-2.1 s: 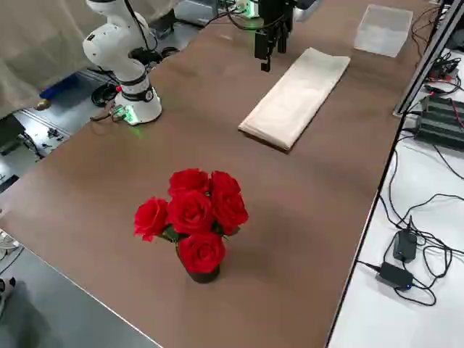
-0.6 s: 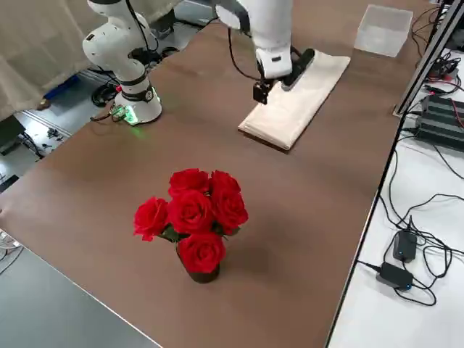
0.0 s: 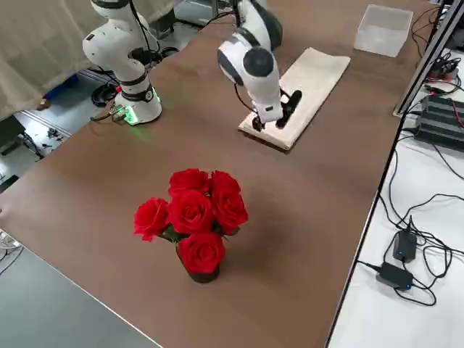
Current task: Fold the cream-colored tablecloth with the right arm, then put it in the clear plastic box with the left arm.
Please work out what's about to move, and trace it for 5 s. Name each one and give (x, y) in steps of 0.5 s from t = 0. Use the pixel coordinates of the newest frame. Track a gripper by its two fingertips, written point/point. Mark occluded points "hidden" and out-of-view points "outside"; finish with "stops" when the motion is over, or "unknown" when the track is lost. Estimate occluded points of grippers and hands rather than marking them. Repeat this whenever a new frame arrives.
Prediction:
cream-colored tablecloth: (297, 98) (297, 98) (297, 98) (297, 98) (297, 98) (297, 97) (300, 95) (302, 93) (303, 82) (304, 72) (305, 62)
robot's right gripper: (262, 126)/(274, 105) (260, 142)/(270, 123) (261, 145)/(271, 126) (263, 142)/(272, 123) (264, 141)/(271, 124) (266, 137)/(269, 128) (269, 132)/(269, 131) (279, 120)/(280, 119) (287, 97)/(287, 96) (295, 64)/(296, 63) (302, 37)/(302, 37)

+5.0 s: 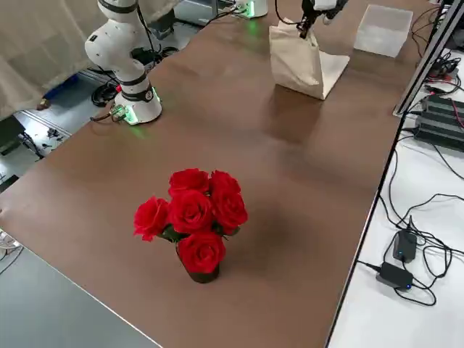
cream-colored tablecloth: (305, 62) (307, 61) (309, 58) (311, 58) (313, 62) (314, 65) (315, 68) stops
robot's left gripper: outside outside outside outside outside outside outside outside outside outside (337, 31)/(341, 29)
robot's right gripper: (302, 37)/(302, 37) (310, 34)/(311, 33) (318, 24)/(319, 24) (320, 20)/(321, 20) (318, 31)/(319, 30) (317, 33)/(318, 32) (316, 37)/(319, 35) (315, 40)/(326, 28) (317, 50)/(329, 35) (319, 57)/(329, 43) (307, 50)/(319, 35)

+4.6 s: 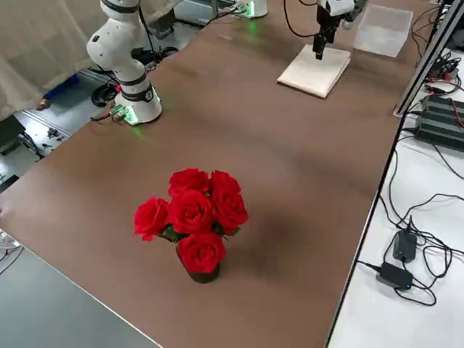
cream-colored tablecloth: (315, 70) (315, 70) (315, 70) (315, 70) (315, 70) (315, 70) (315, 69) (316, 63) (317, 57) stops
robot's left gripper: (342, 7)/(346, 6) (336, 36)/(339, 34) (333, 50)/(337, 48) (333, 54)/(335, 52) (331, 55)/(334, 53) (331, 56)/(332, 55) (330, 55)/(330, 55) (330, 40)/(330, 40) (333, 31)/(333, 30) (332, 28)/(332, 27) (327, 35)/(327, 34)
robot's right gripper: (318, 58)/(329, 43) (304, 52)/(316, 37) (287, 76)/(302, 60) (280, 74)/(296, 59) (272, 79)/(290, 63) (269, 81)/(287, 65) stops

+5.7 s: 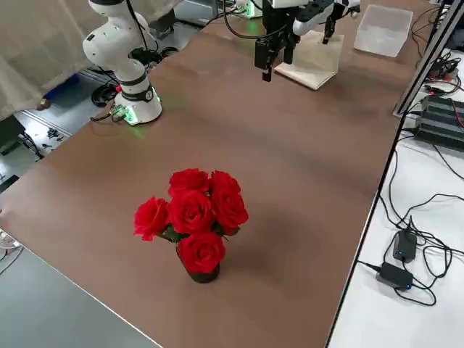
robot's left gripper: (324, 40)/(324, 40) (328, 32)/(328, 31) (331, 23)/(331, 22) (326, 25)/(326, 24) (323, 33)/(323, 32) (328, 36)/(329, 35) (323, 38)/(324, 36) (313, 49)/(313, 48) (305, 60)/(305, 59) (301, 63)/(302, 62) (296, 67)/(297, 64)

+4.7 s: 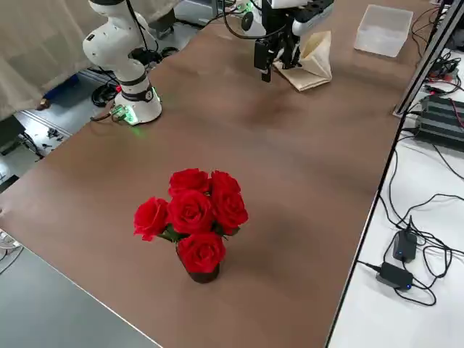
robot's left gripper: (300, 64)/(301, 62) (292, 69)/(295, 63) (280, 71)/(289, 54) (274, 50)/(286, 36) (307, 23)/(319, 12) (328, 11)/(341, 5) (337, 12)/(351, 13) (340, 28)/(353, 33) (339, 38)/(350, 44) (332, 49)/(343, 54) (320, 59)/(331, 65)

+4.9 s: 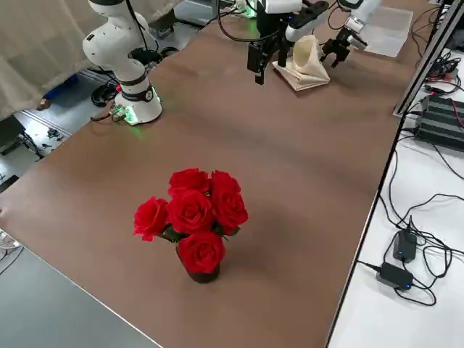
cream-colored tablecloth: (302, 65) (302, 67) (301, 69) (300, 70) (300, 70) (300, 72) (300, 72) (300, 71) (306, 64) (322, 49) (337, 33)
robot's left gripper: (322, 59)/(333, 64) (315, 61)/(325, 67) (312, 62)/(322, 68) (319, 63)/(329, 68) (318, 66)/(327, 70) (311, 68)/(320, 73) (307, 69)/(315, 73) (307, 69)/(310, 70) (308, 64)/(309, 65) (317, 41)/(318, 43) (337, 19)/(338, 20)

